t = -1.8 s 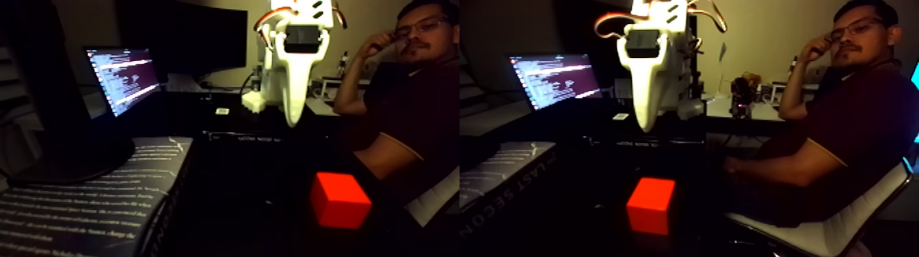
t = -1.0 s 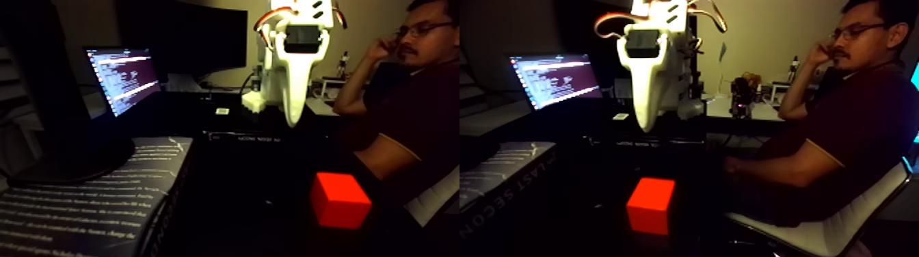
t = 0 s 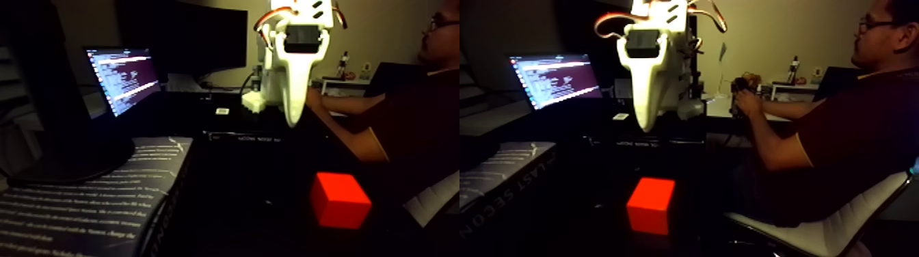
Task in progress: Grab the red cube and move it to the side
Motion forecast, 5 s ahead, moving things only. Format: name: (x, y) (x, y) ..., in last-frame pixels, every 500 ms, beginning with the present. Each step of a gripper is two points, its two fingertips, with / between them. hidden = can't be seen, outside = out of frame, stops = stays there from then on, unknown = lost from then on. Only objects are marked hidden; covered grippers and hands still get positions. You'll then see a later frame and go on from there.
white robot gripper: (293, 125)/(289, 118) (293, 125)/(289, 118) (293, 125)/(289, 118) (294, 125)/(290, 118) (296, 118)/(292, 112) (299, 109)/(294, 106) (302, 101)/(296, 99) (298, 109)/(293, 106) (297, 118)/(290, 115) (296, 129)/(288, 123) (304, 142)/(289, 132)

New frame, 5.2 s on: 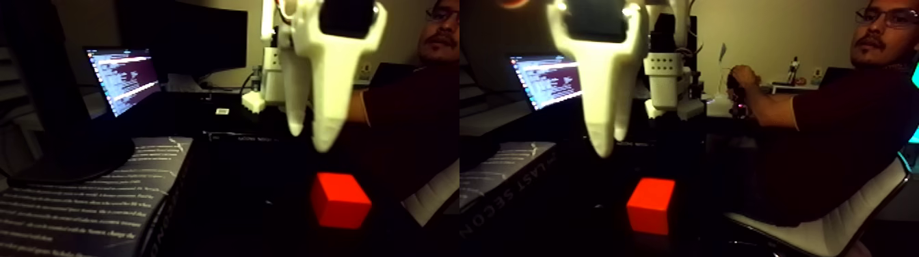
white robot gripper: (322, 151)/(296, 135) (362, 168)/(303, 139) (350, 172)/(302, 141) (329, 175)/(304, 142) (323, 197)/(302, 155) (326, 215)/(300, 167) (340, 218)/(306, 169) (335, 231)/(304, 177) (356, 234)/(314, 178) (381, 233)/(327, 177) (381, 233)/(329, 177)

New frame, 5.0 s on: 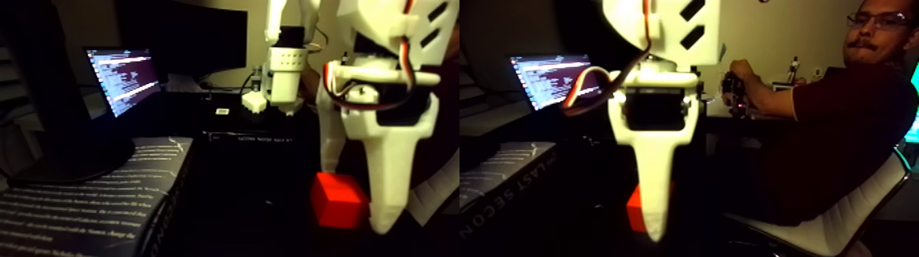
red cube: (340, 200) (340, 200) (340, 200) (334, 194) (336, 191) (345, 161) (297, 75) (235, 72) (166, 124) (138, 144) (142, 146)
white robot gripper: (381, 233)/(329, 177) (363, 243)/(322, 184) (365, 244)/(323, 185) (350, 222)/(322, 183) (349, 211)/(325, 178) (363, 181)/(333, 150) (300, 88)/(290, 71) (229, 83)/(235, 72) (152, 138)/(173, 124) (121, 158)/(146, 145) (132, 170)/(153, 144)

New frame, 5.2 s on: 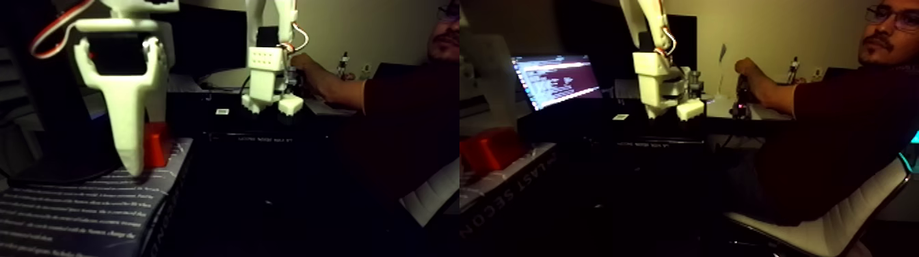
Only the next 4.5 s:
white robot gripper: (136, 175)/(155, 144) (159, 138)/(166, 116) (199, 96)/(194, 84) (296, 60)/(278, 53) (326, 101)/(319, 98) (309, 112)/(304, 107) (292, 122)/(289, 116) (286, 126)/(283, 119) stops

